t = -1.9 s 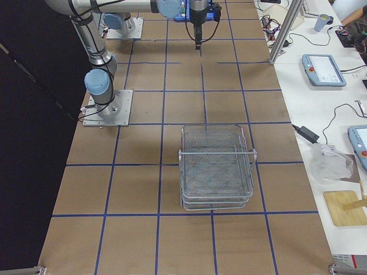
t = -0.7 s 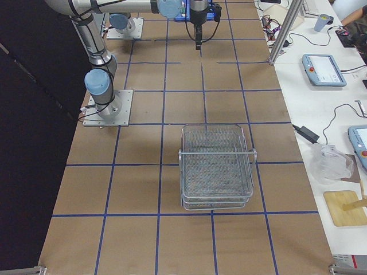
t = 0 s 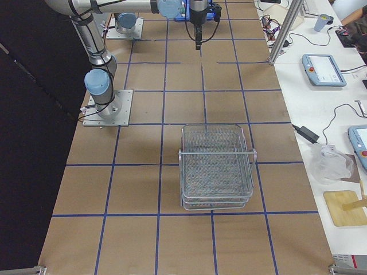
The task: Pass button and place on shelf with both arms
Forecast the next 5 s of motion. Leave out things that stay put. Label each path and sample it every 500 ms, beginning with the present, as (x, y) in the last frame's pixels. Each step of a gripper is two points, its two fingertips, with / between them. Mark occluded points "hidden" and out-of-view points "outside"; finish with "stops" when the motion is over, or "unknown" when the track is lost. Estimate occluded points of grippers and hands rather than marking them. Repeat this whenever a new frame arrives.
robot's left gripper: outside/(197, 4) (199, 2)/(192, 7) (198, 7)/(192, 12) (197, 10)/(194, 13) (202, 8)/(199, 10) (212, 7)/(207, 9) (214, 13)/(208, 14) (210, 20)/(203, 20) (207, 23)/(199, 23) (205, 25)/(197, 25) (204, 25)/(196, 25)
robot's right gripper: (197, 38)/(198, 50) (197, 38)/(198, 50) (197, 38)/(198, 50) (197, 38)/(198, 50) (197, 37)/(198, 49) (197, 28)/(199, 41) (194, 25)/(203, 38) (193, 29)/(207, 39) (191, 29)/(208, 34) (191, 31)/(209, 33) (194, 26)/(211, 29)

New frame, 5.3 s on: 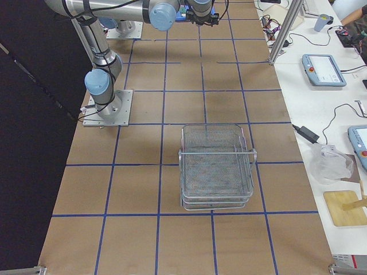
red push button: hidden (199, 19) (199, 19) (199, 19) (199, 19) (199, 19) (200, 22) (202, 29) (204, 45) (208, 85) (213, 125)
robot's left gripper: (203, 24)/(195, 24) (203, 23)/(195, 23) (203, 22)/(195, 22) (202, 22)/(194, 22) (202, 22)/(194, 22) (202, 21)/(194, 22) (204, 18)/(189, 18) (209, 13)/(192, 15) (214, 13)/(199, 15) (216, 0)/(203, 5) outside
robot's right gripper: (194, 22)/(212, 25) (194, 18)/(211, 20) (193, 17)/(210, 20) (193, 15)/(210, 19) (194, 16)/(209, 19) (198, 18)/(205, 19) (198, 18)/(205, 20) (198, 19)/(206, 21) (205, 50)/(213, 53) (210, 101)/(218, 104) (210, 128)/(218, 130)

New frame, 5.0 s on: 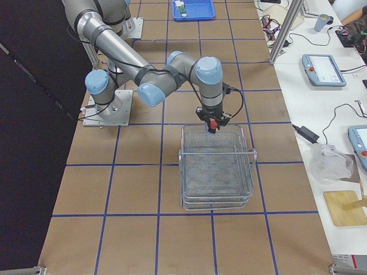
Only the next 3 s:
red push button: (213, 125) (213, 130) (213, 135) stops
robot's right gripper: (210, 128)/(218, 130) (209, 133)/(217, 136) (203, 129)/(221, 136) (199, 108)/(216, 117) (201, 59)/(215, 67) (202, 33)/(208, 42) (198, 33)/(200, 43)

